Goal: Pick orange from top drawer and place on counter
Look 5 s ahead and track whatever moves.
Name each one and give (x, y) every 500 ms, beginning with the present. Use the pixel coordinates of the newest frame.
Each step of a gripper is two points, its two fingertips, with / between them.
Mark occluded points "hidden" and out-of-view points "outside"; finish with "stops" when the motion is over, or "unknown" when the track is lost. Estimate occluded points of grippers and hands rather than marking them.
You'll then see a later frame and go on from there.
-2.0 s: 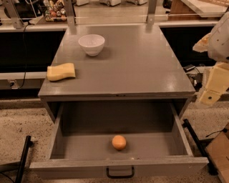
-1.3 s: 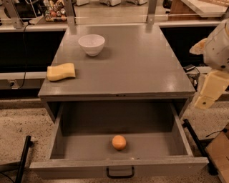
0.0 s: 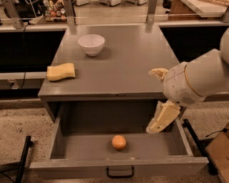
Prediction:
robot gripper: (149, 73)/(148, 131) (141, 76)/(144, 135) (132, 89)/(135, 144) (124, 111)/(125, 149) (121, 121)/(122, 148) (126, 119)/(126, 145) (127, 120)/(126, 146) (122, 124)/(122, 147) (120, 128)/(120, 149) (118, 130)/(118, 150) (118, 130)/(117, 148)

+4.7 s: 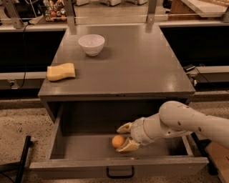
orange: (119, 142) (119, 139) (120, 136) (123, 129) (132, 114) (141, 100) (147, 88) (149, 78) (147, 74) (146, 72) (145, 73)
robot gripper: (117, 131)/(117, 150) (118, 129)/(117, 147) (118, 127)/(117, 144) (121, 121)/(121, 137) (130, 106)/(130, 123) (138, 91)/(140, 108) (144, 80)/(145, 95) (147, 71)/(146, 84) (146, 68)/(144, 80) (145, 67)/(142, 78) (144, 67)/(141, 79)

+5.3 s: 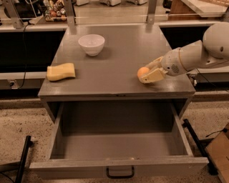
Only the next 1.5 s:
robot gripper: (144, 68)/(141, 80) (150, 60)/(140, 87) (156, 52)/(145, 86) (160, 45)/(150, 84)

